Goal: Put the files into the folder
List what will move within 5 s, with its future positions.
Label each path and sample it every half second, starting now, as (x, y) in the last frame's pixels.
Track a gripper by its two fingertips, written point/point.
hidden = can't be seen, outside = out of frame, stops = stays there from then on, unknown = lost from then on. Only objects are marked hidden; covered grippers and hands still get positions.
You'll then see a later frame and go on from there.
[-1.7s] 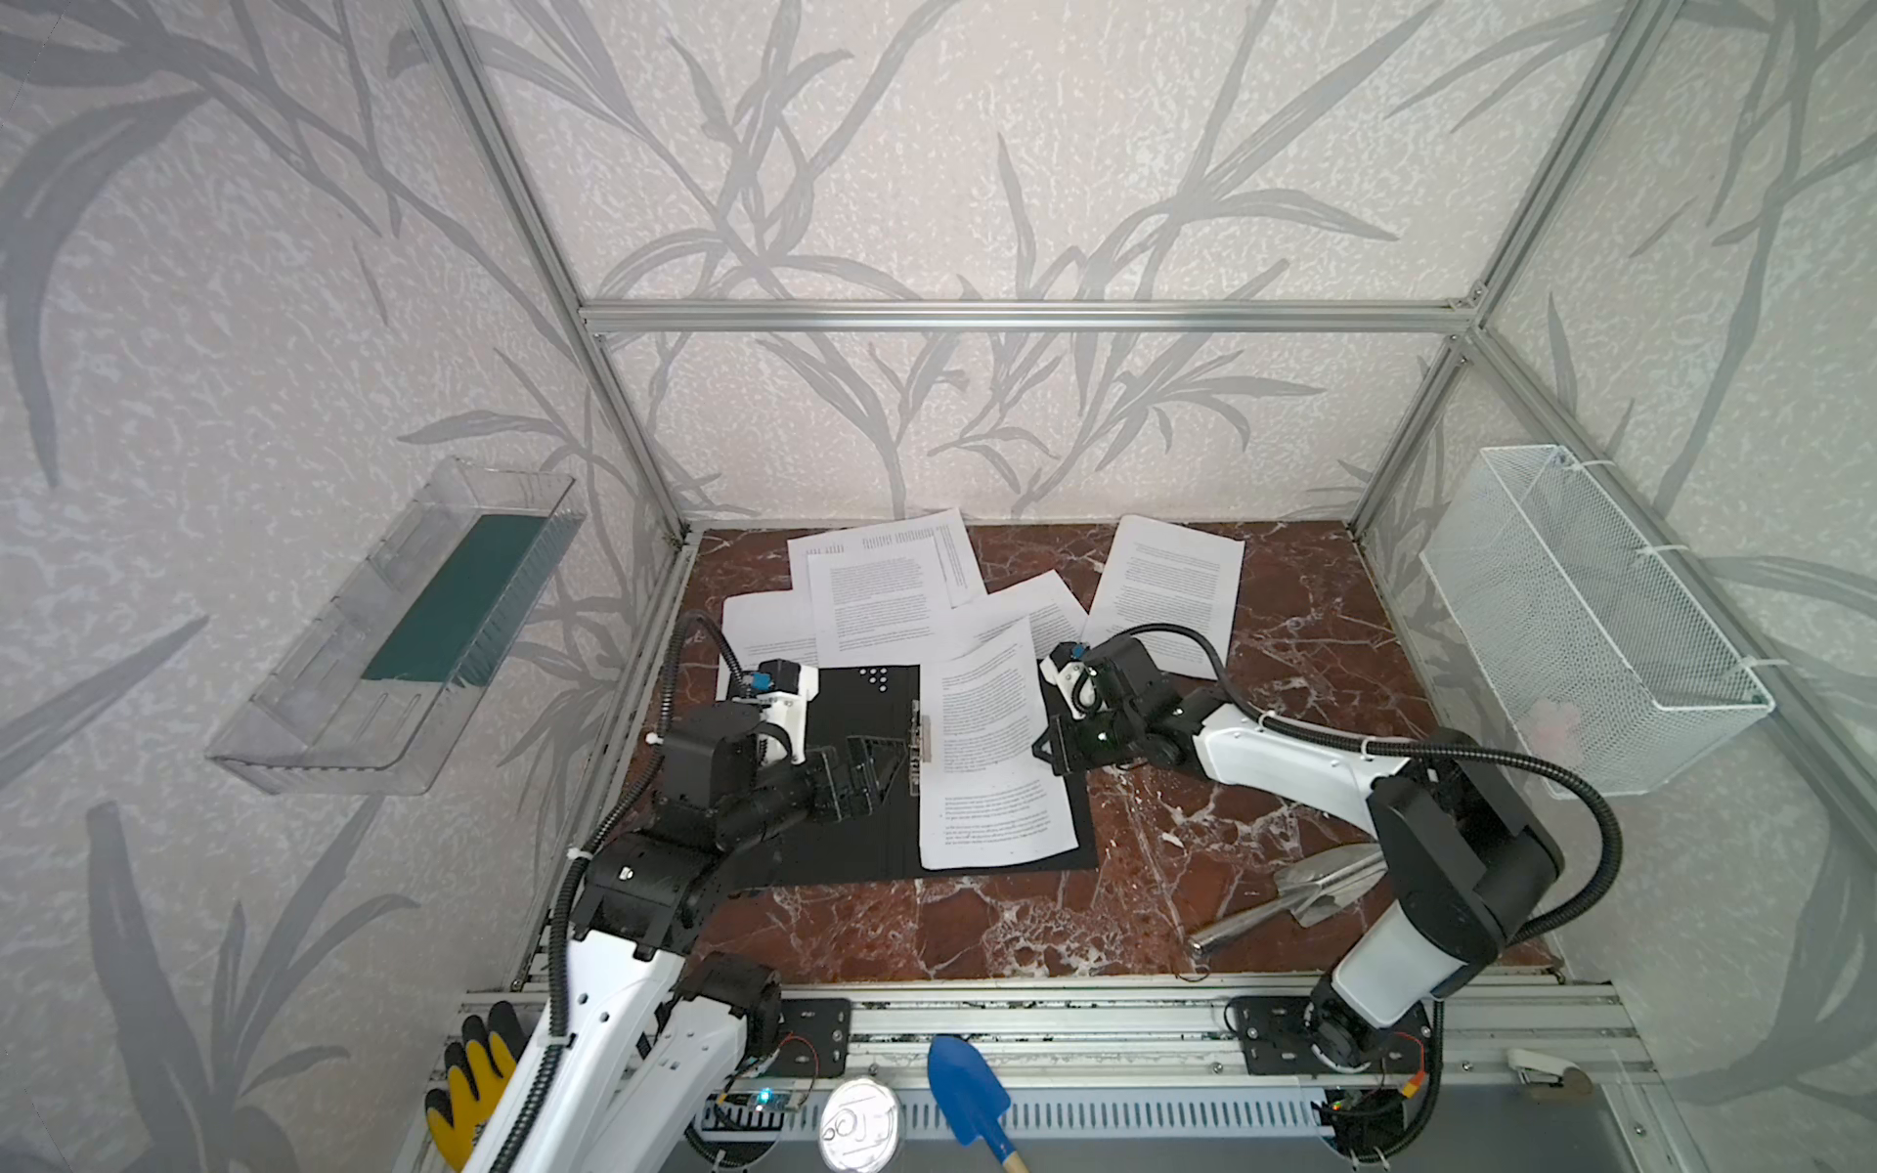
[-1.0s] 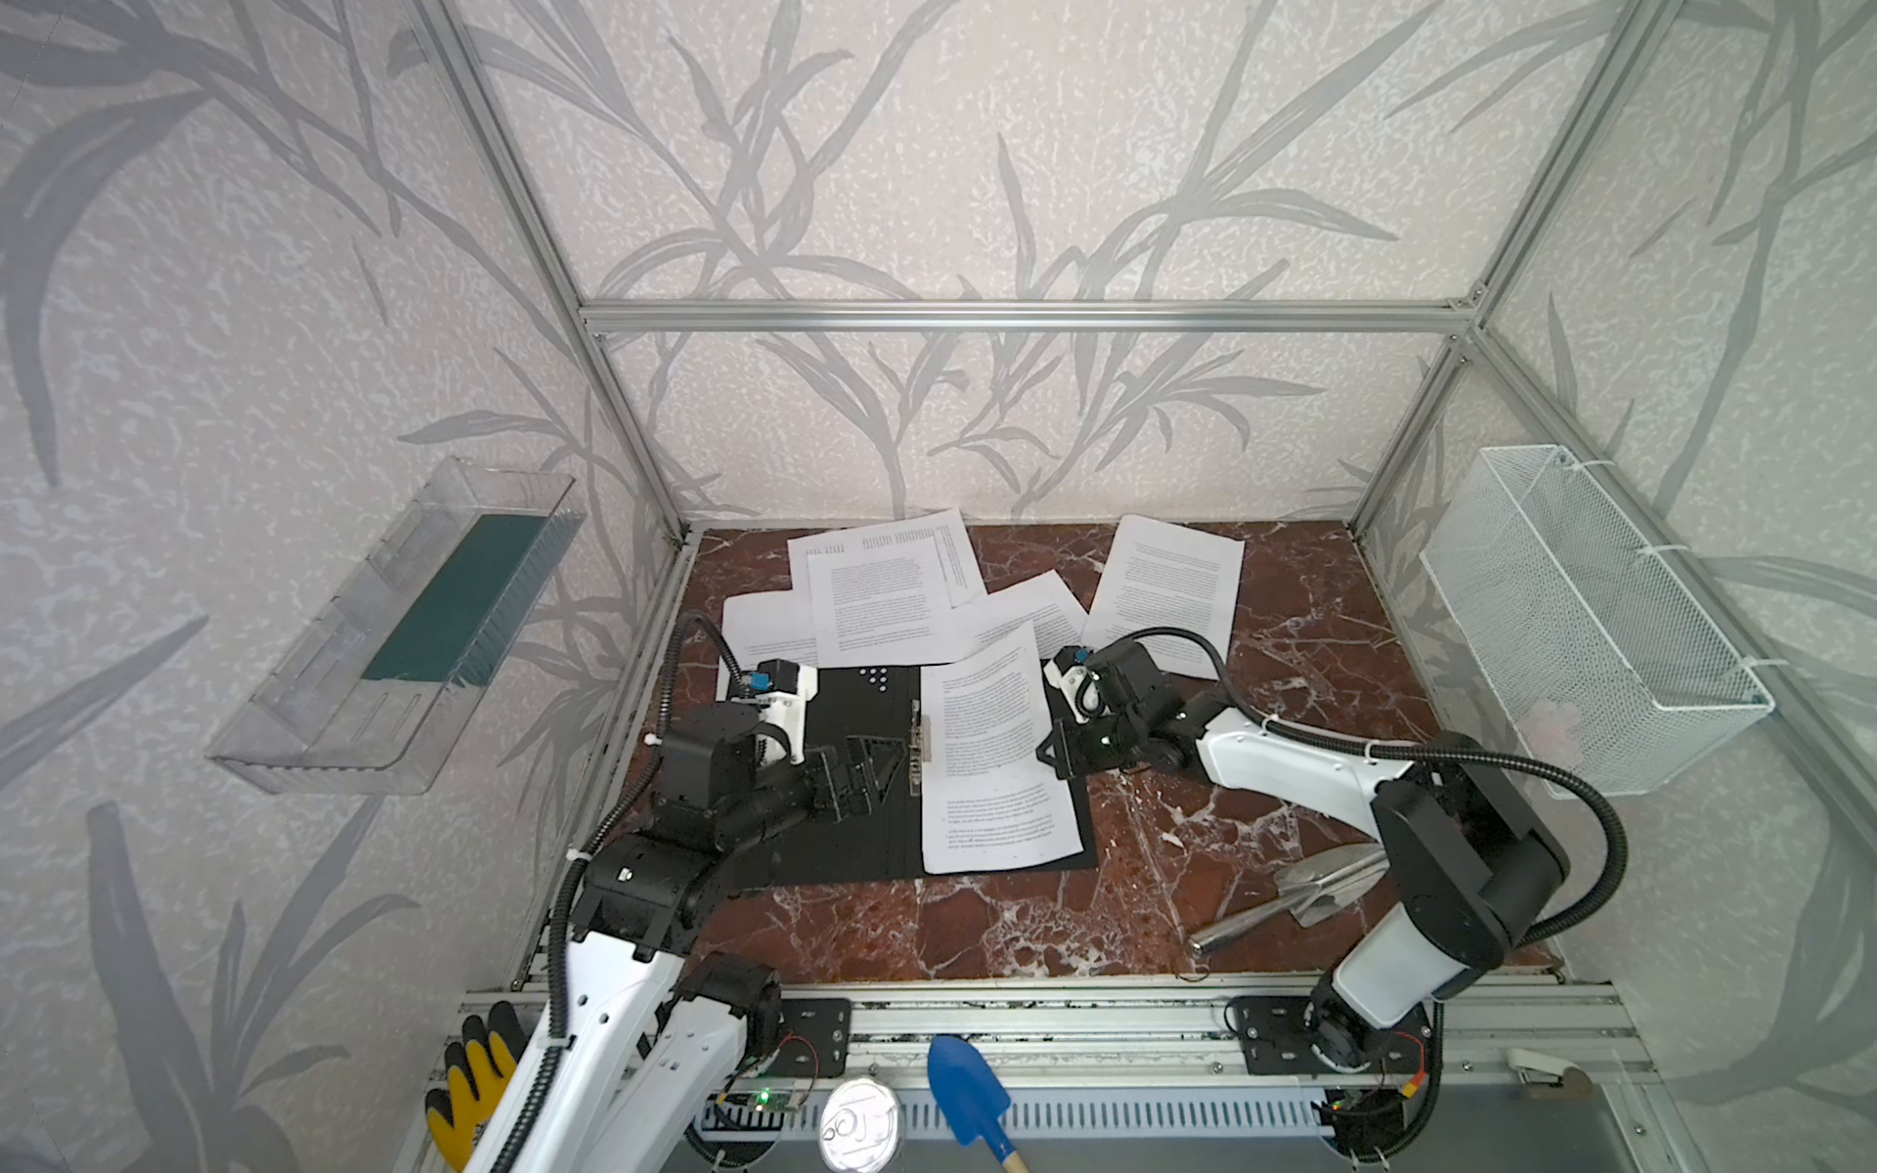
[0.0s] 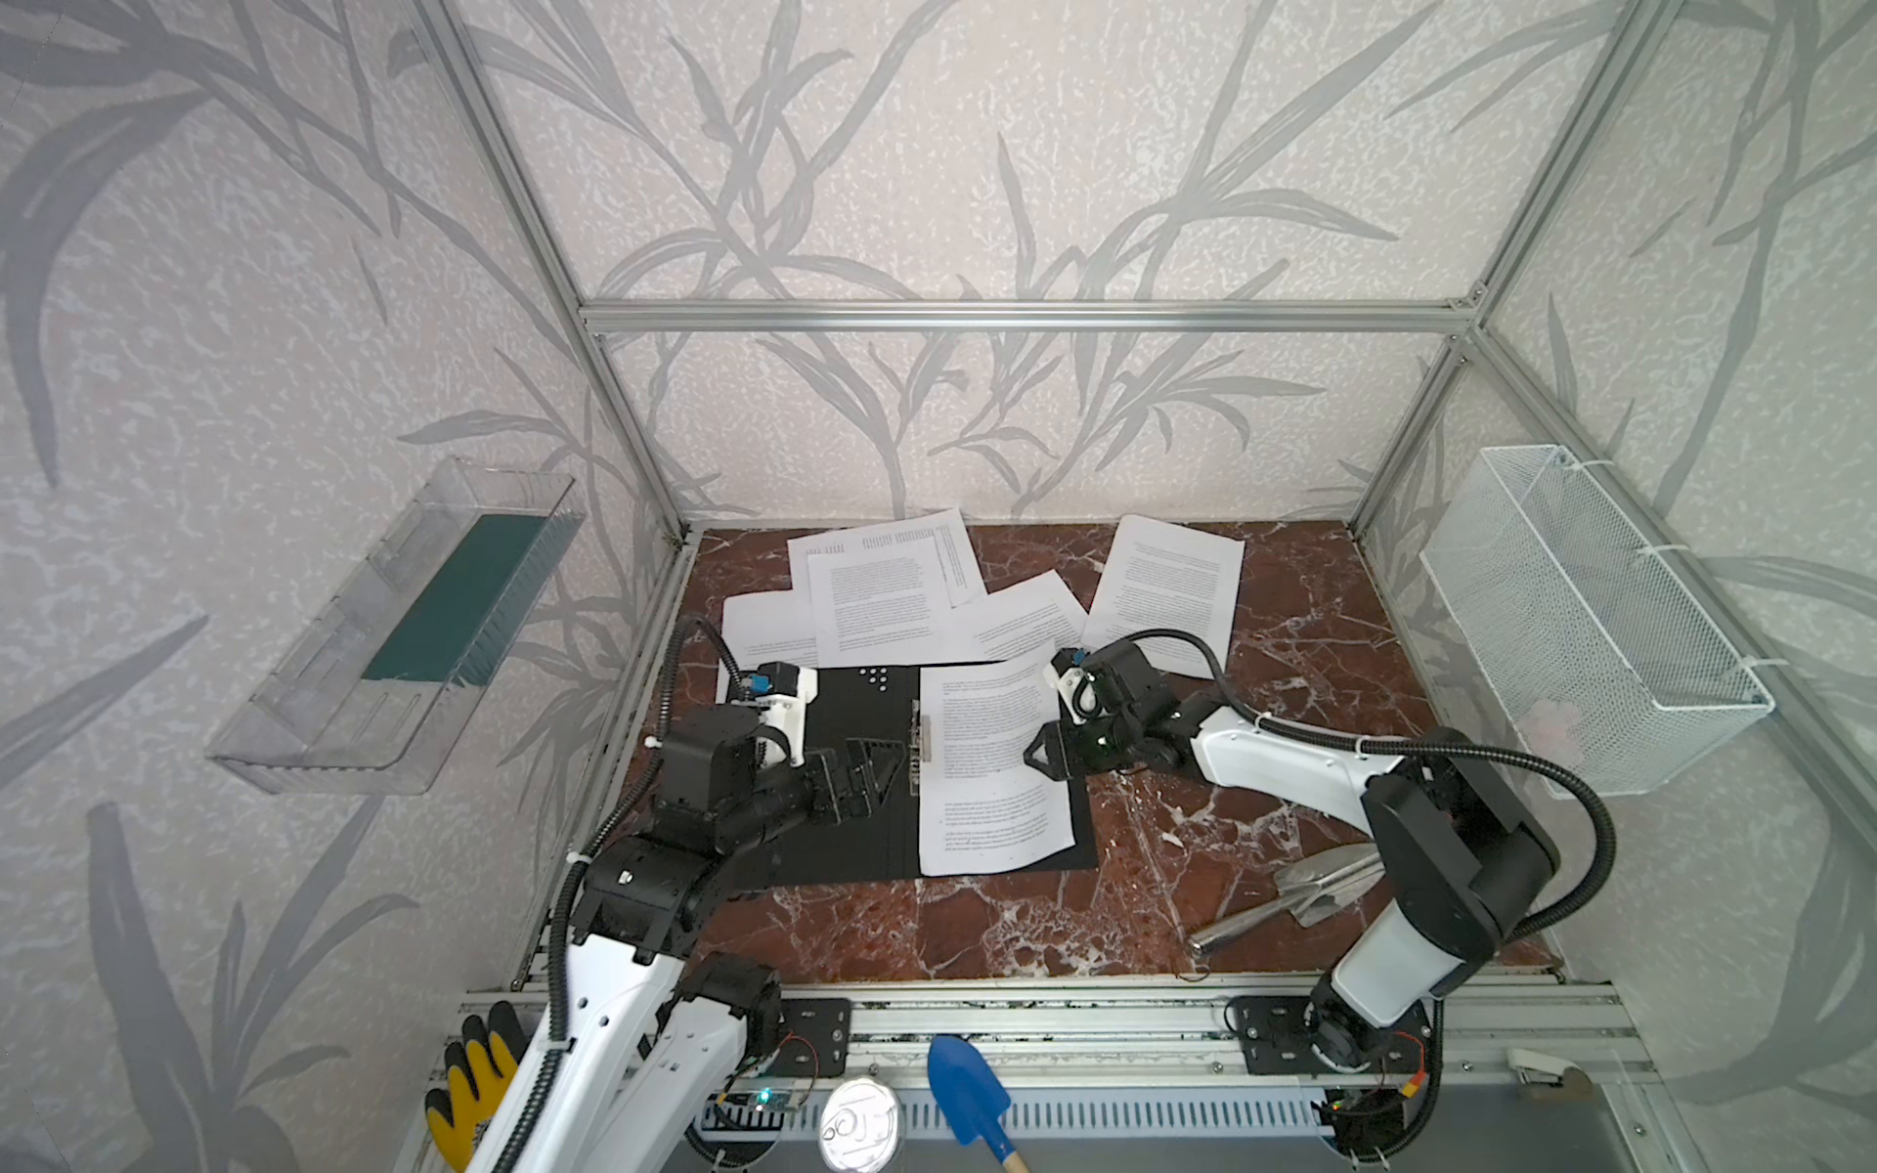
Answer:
printed paper sheet: (1164, 595) (1164, 595) (1164, 595) (1164, 595) (1164, 595) (1164, 593) (1164, 590) (1144, 597) (1055, 598) (1030, 646) (1041, 721)
robot's right gripper: (1025, 758)/(1050, 755) (1033, 755)/(1088, 748) (1156, 673)/(1203, 698) (1207, 650)/(1243, 689) (1197, 645)/(1222, 682) (1204, 637)/(1212, 663) (1212, 644)/(1213, 653) (1195, 613)/(1196, 616) (1110, 536)/(1111, 539) (1085, 609)/(1086, 612) (1101, 726)/(1103, 727)

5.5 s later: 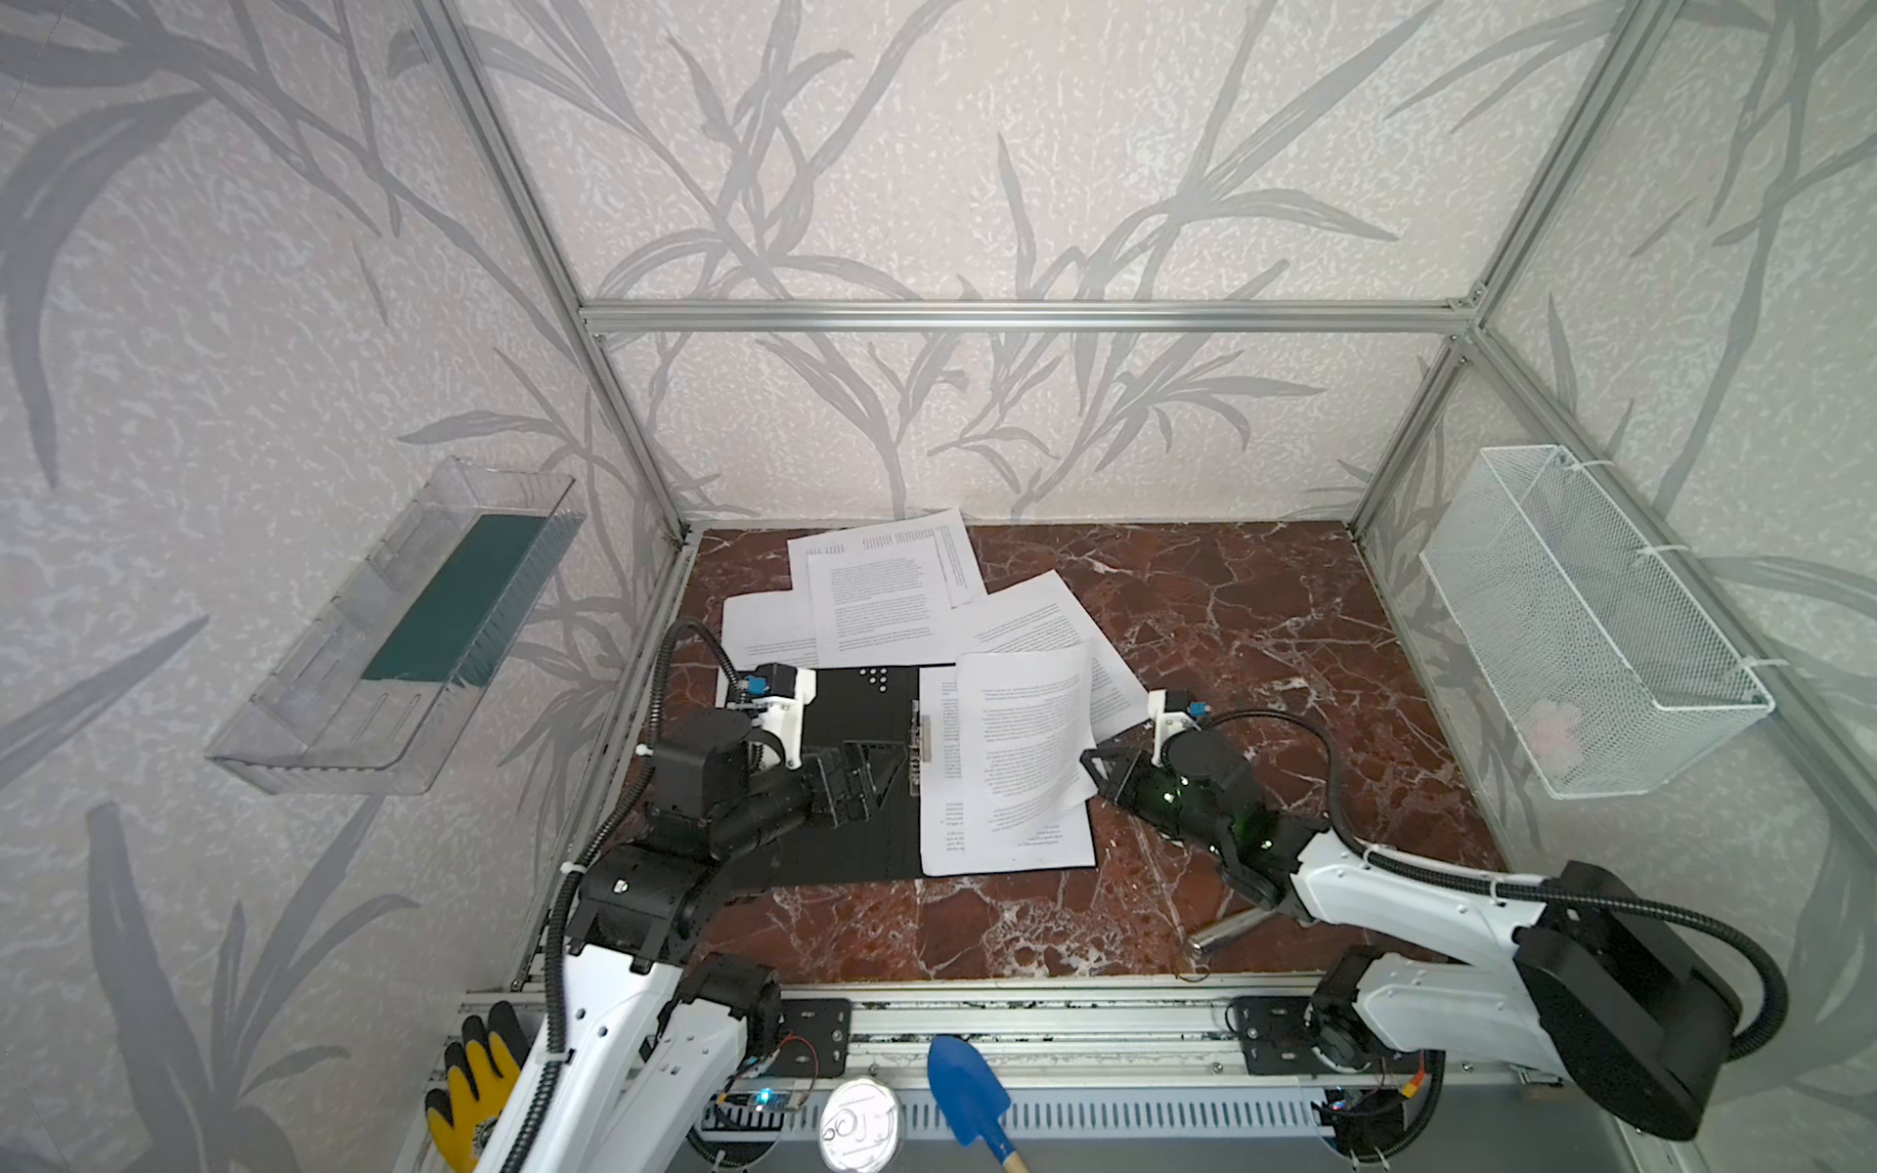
robot's right gripper: (1084, 754)/(1086, 756) (1058, 769)/(1060, 770) (1048, 772)/(1050, 773) (1043, 777)/(1045, 778) (1041, 783)/(1043, 784) (1035, 782)/(1046, 788) (1046, 776)/(1100, 800) (1141, 698)/(1199, 724) (1118, 669)/(1165, 685) (1107, 671)/(1147, 690) (1101, 659)/(1129, 681)

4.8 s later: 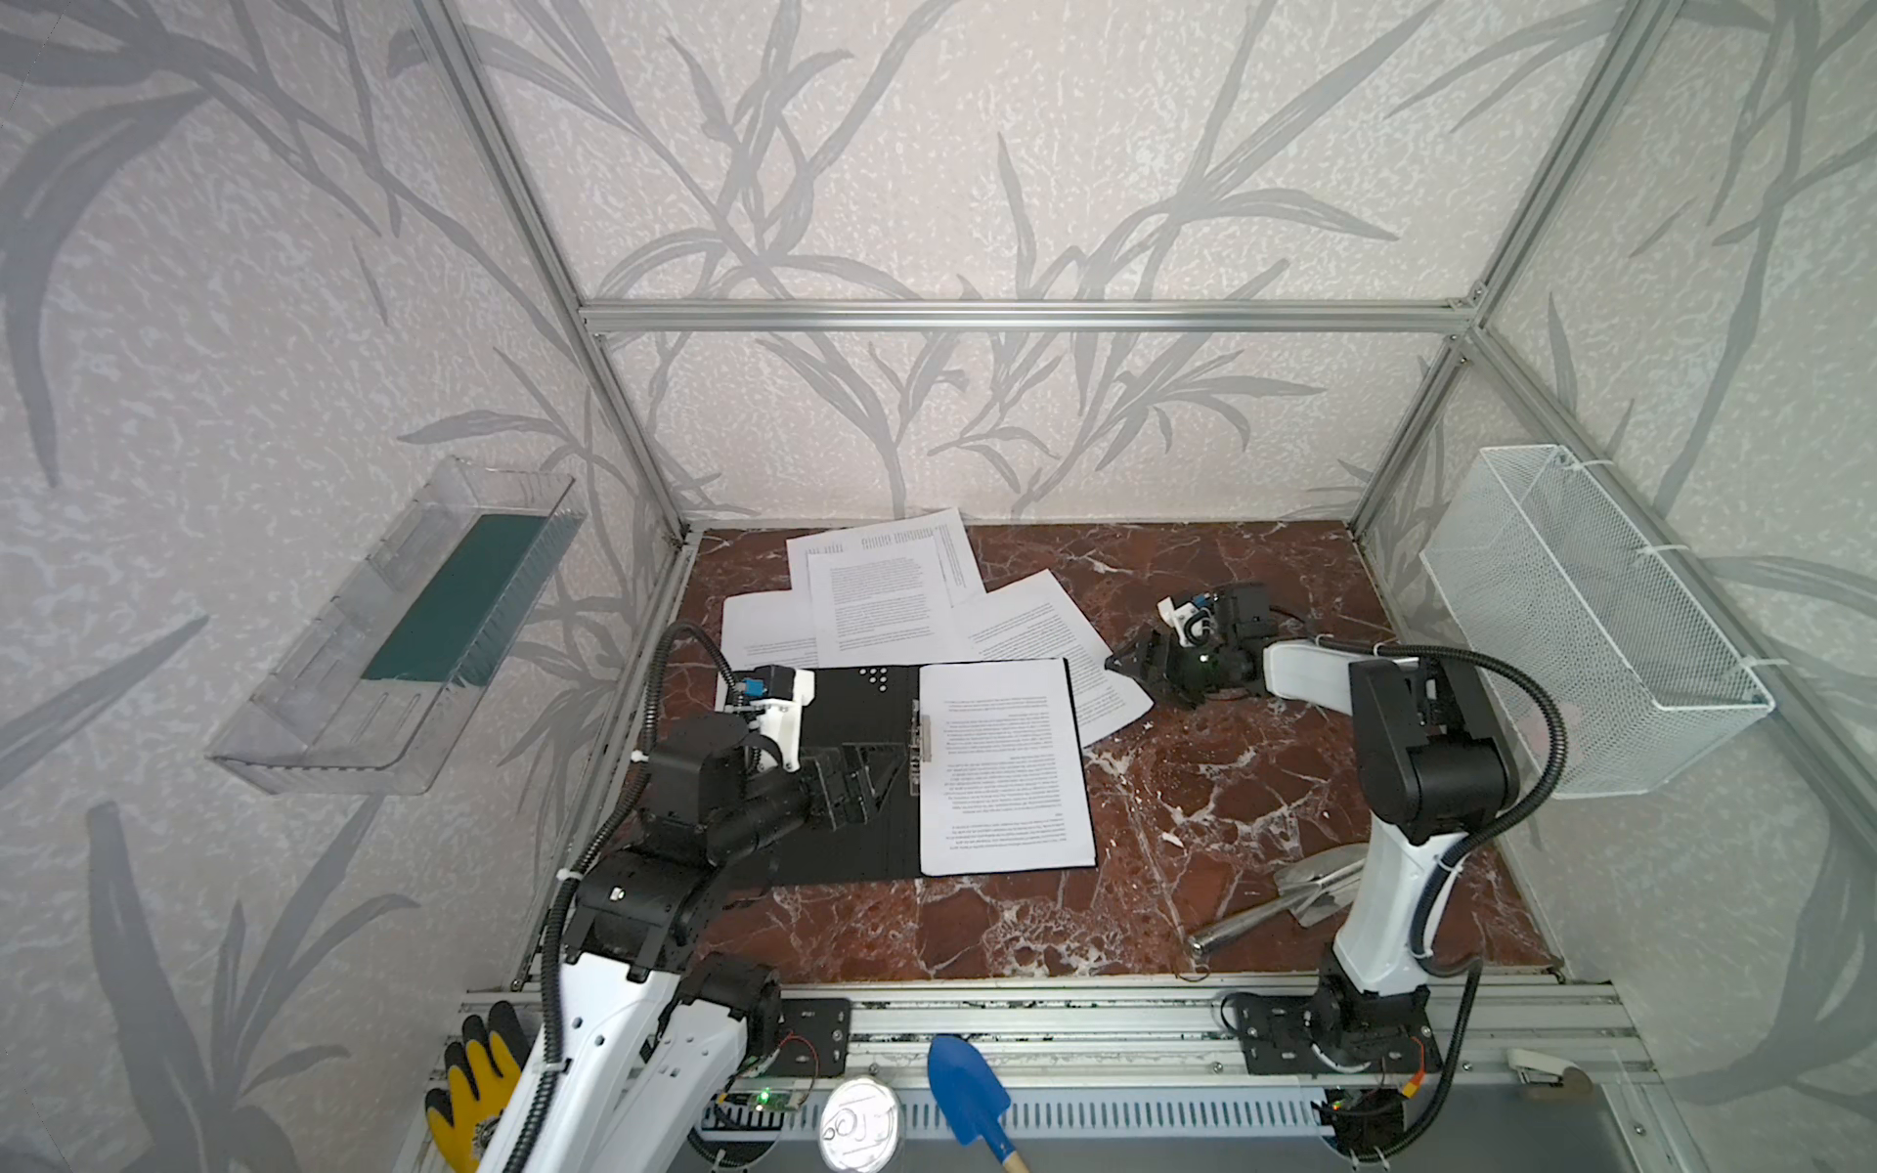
printed paper sheet: (1044, 663) (1044, 663) (1043, 661) (1041, 659) (1041, 657) (1087, 640) (1106, 645) (1032, 678) (1038, 739) (1019, 751) (1005, 751)
robot's right gripper: (1105, 664)/(1136, 686) (1101, 662)/(1126, 683) (1091, 633)/(1109, 647) (1073, 636)/(1088, 644) (1073, 646)/(1076, 647) (1128, 598)/(1131, 598) (1097, 601)/(1099, 601) (1022, 654)/(1024, 654) (1080, 729)/(1082, 730) (1066, 743)/(1068, 744) (1046, 742)/(1048, 743)

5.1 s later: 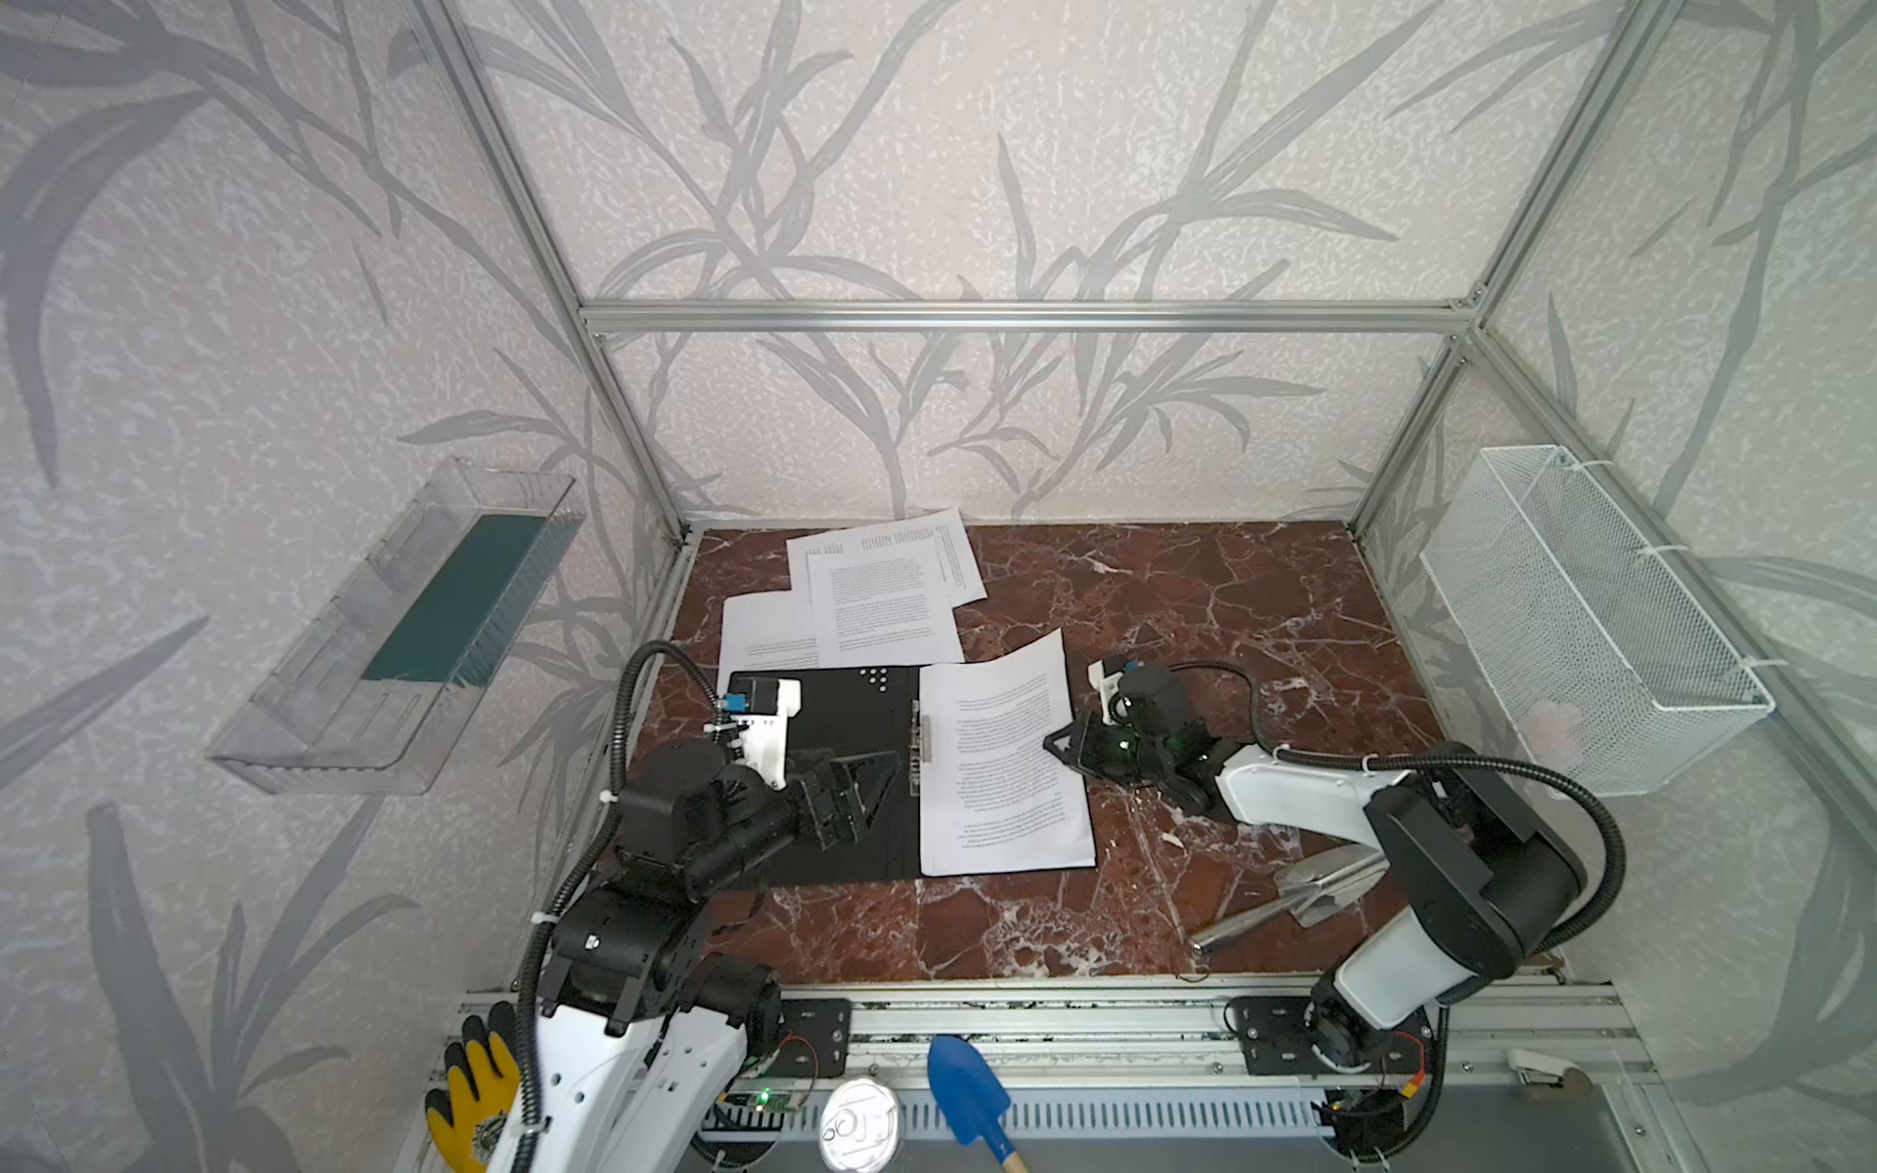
robot's left gripper: (837, 753)/(898, 758) (837, 753)/(898, 759) (837, 753)/(898, 759) (837, 753)/(898, 759) (837, 753)/(898, 759) (837, 753)/(898, 759) (837, 753)/(898, 759) (839, 754)/(900, 755) (897, 778)/(966, 772) (934, 732)/(962, 728) (919, 727)/(944, 724)
robot's right gripper: (1044, 743)/(1046, 744) (1036, 743)/(1038, 744) (1033, 742)/(1035, 743) (1028, 739)/(1030, 740) (1027, 741)/(1029, 742) (1026, 741)/(1031, 744) (1022, 740)/(1055, 757) (1100, 685)/(1167, 690) (1075, 757)/(1131, 744) (1069, 765)/(1118, 752) (1061, 766)/(1107, 755)

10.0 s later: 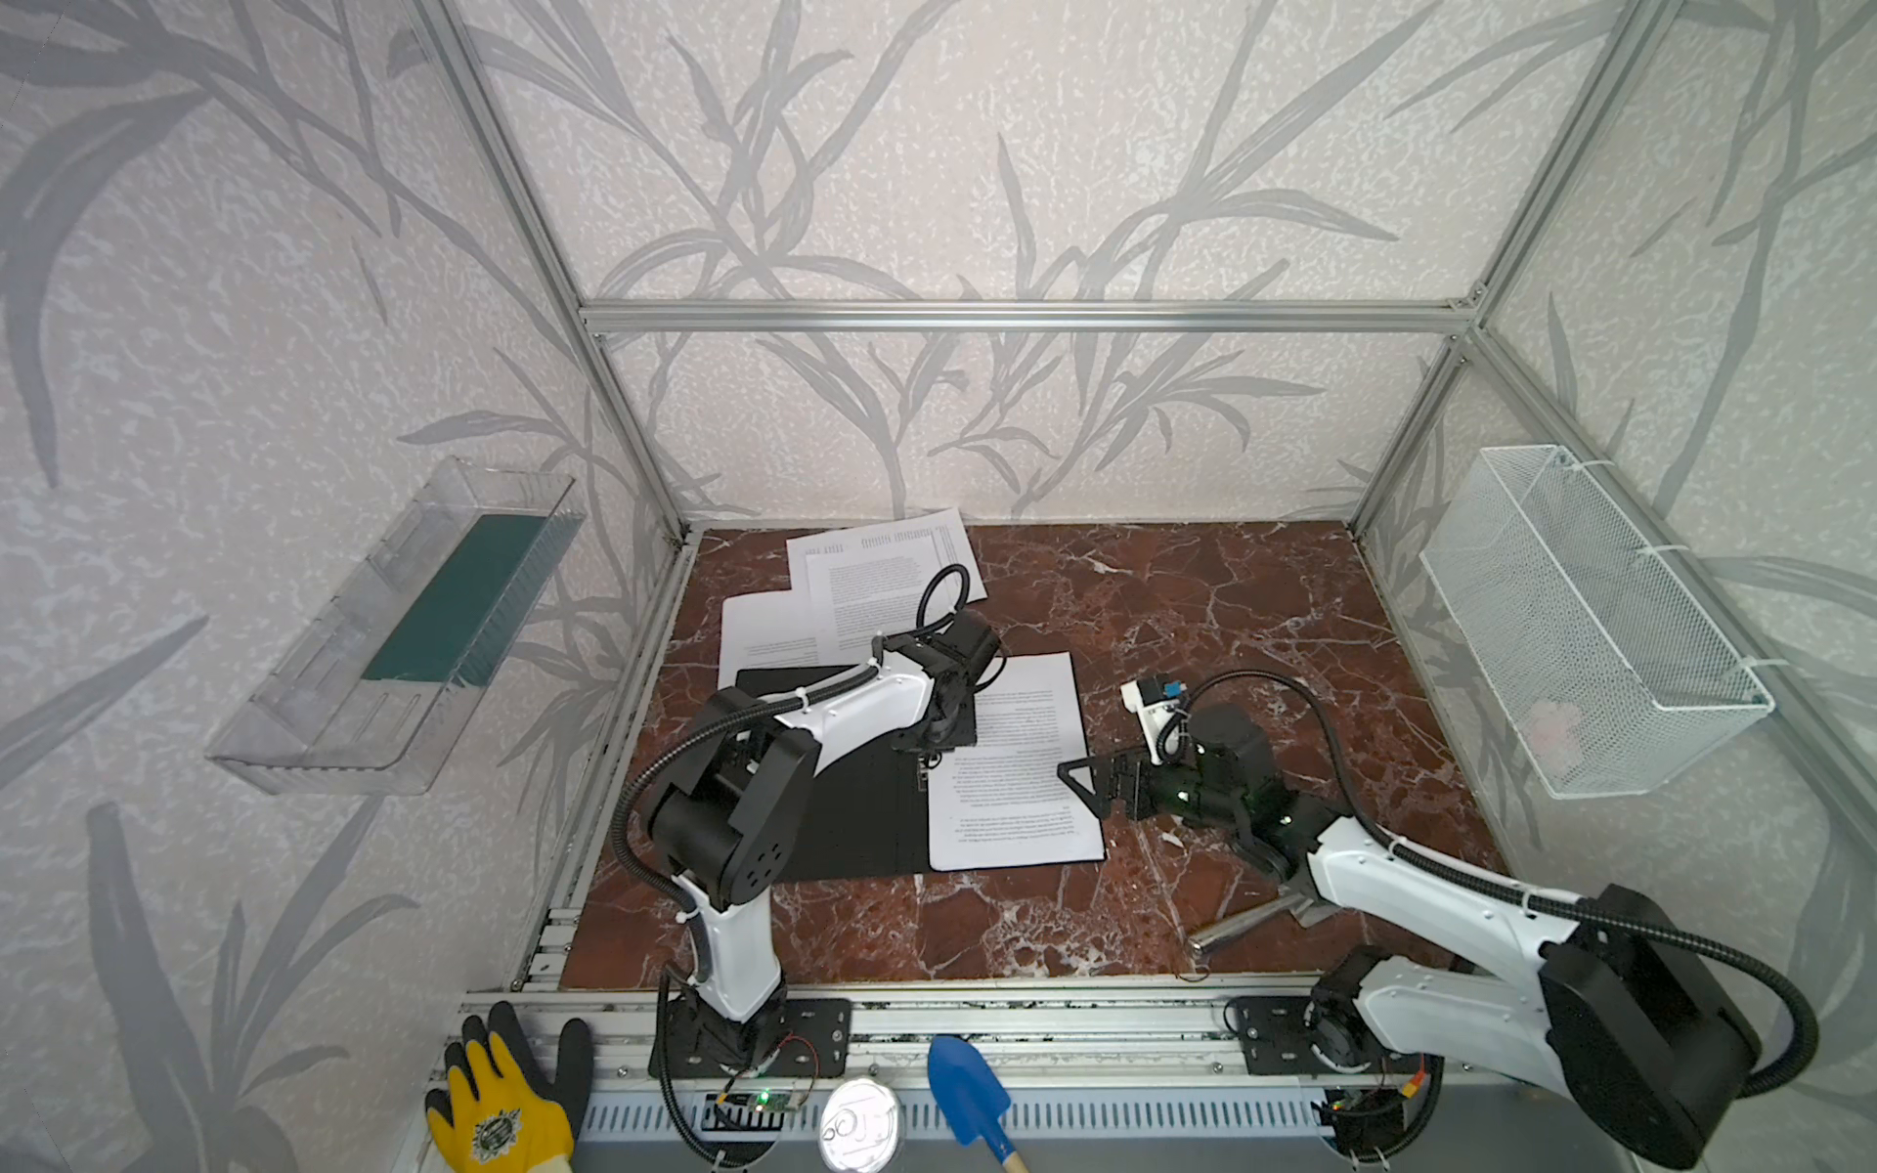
printed paper sheet: (1009, 760) (1041, 749) (1104, 738) (1161, 736) (1176, 754) stops
open black folder: (912, 762) (944, 755) (1009, 741) (1065, 739) (1079, 754) stops
printed paper sheet: (886, 616) (886, 616) (886, 616) (886, 616) (886, 616) (886, 616) (886, 616) (887, 616) (897, 617) (915, 620) (924, 622)
printed paper sheet: (889, 572) (889, 572) (889, 572) (889, 572) (889, 572) (889, 572) (889, 572) (891, 572) (903, 572) (926, 572) (942, 572)
robot's left gripper: (933, 740)/(937, 739) (964, 725)/(967, 724) (1031, 715)/(1033, 715) (1085, 713)/(1087, 712) (1096, 726)/(1112, 724) (1028, 670)/(1082, 659) (817, 675)/(865, 631) (795, 613)/(832, 584) (814, 604)/(840, 577) (837, 609)/(857, 582) (865, 611)/(883, 585)
robot's right gripper: (1060, 769)/(1106, 759) (1065, 764)/(1113, 752) (1089, 750)/(1144, 740) (1135, 734)/(1196, 734) (1140, 732)/(1201, 735) (1126, 734)/(1183, 733) (1073, 757)/(1117, 744) (1066, 757)/(1104, 741) stops

